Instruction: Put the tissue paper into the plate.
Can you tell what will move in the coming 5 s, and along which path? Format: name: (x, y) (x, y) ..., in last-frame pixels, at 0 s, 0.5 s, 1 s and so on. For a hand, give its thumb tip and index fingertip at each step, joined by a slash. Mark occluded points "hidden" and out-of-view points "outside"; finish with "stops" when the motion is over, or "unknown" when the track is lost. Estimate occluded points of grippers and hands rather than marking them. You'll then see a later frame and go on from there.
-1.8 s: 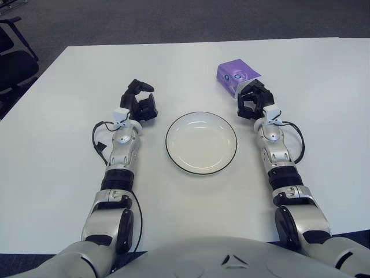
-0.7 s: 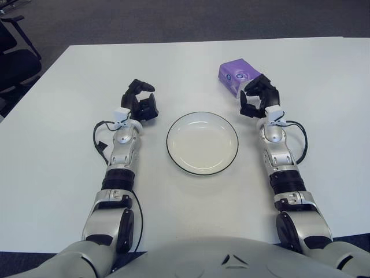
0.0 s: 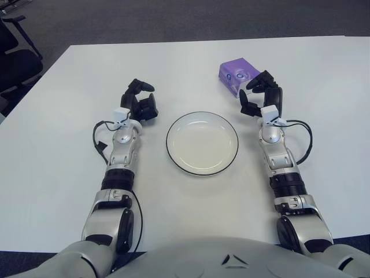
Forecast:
right robot hand: (241, 90)/(247, 88) (242, 86)/(250, 82) (241, 79)/(249, 72) (240, 73)/(247, 61) (239, 64)/(247, 49) (239, 64)/(246, 44) (241, 66)/(246, 43) (240, 73)/(244, 51) (239, 79)/(241, 60) (239, 84)/(239, 62) (244, 93)/(241, 67)

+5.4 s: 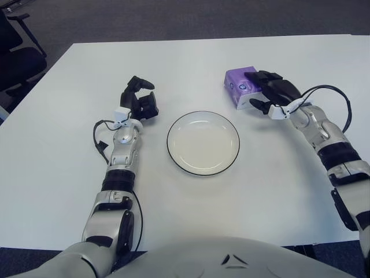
purple tissue pack: (244, 87) (247, 89) (248, 89) (248, 89) (248, 89) (247, 89) (246, 85) (246, 82) (248, 83) stops
right robot hand: (250, 100)/(245, 74) (254, 98)/(250, 73) (252, 86)/(253, 62) (245, 81)/(247, 57) (238, 87)/(239, 65) (231, 92)/(231, 74) (227, 89)/(228, 71) (226, 87)/(229, 70) (226, 89)/(232, 70) (227, 91)/(235, 70) (229, 92)/(234, 73)

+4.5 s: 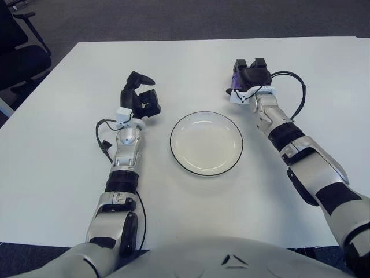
right robot hand: (227, 91)/(235, 70) (229, 92)/(234, 73) (231, 93)/(232, 76) (232, 94)/(233, 81) (237, 92)/(239, 78) (243, 89)/(245, 75) (249, 76)/(253, 62) (254, 66)/(259, 50) (251, 66)/(257, 51) (239, 74)/(246, 56) (239, 73)/(245, 57)

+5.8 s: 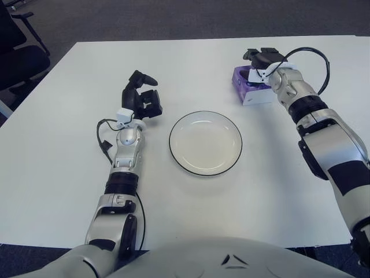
right robot hand: (240, 72)/(244, 58) (239, 74)/(240, 64) (238, 76)/(239, 66) (237, 77)/(240, 68) (235, 79)/(242, 67) (236, 79)/(241, 66) (237, 79)/(240, 66) (239, 78)/(241, 65) (244, 77)/(245, 63) (247, 75)/(249, 62) (248, 71)/(251, 57)

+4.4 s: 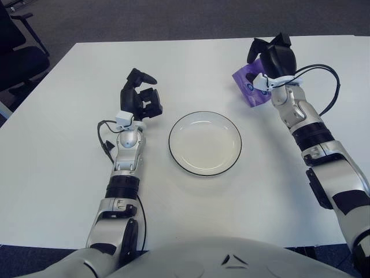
purple tissue pack: (254, 82) (248, 87) (248, 87) (248, 87) (248, 87) (248, 87) (248, 87) (249, 85) (251, 81) (251, 80) (250, 85)
right robot hand: (247, 75)/(249, 63) (248, 72)/(250, 58) (250, 68)/(254, 54) (247, 74)/(252, 56) (245, 79)/(250, 58) (242, 86)/(247, 61) (239, 96)/(243, 70) (238, 100)/(241, 74) (240, 97)/(243, 70) (239, 98)/(243, 69) (239, 106)/(241, 76)

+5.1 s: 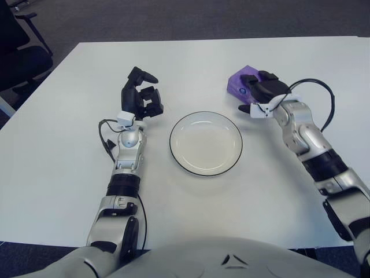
right robot hand: (239, 108)/(241, 77) (251, 116)/(251, 83) (259, 117)/(258, 83) (265, 115)/(264, 82) (261, 103)/(262, 71) (257, 90)/(261, 60) (252, 90)/(256, 63) (247, 90)/(252, 65) (244, 88)/(249, 66) stops

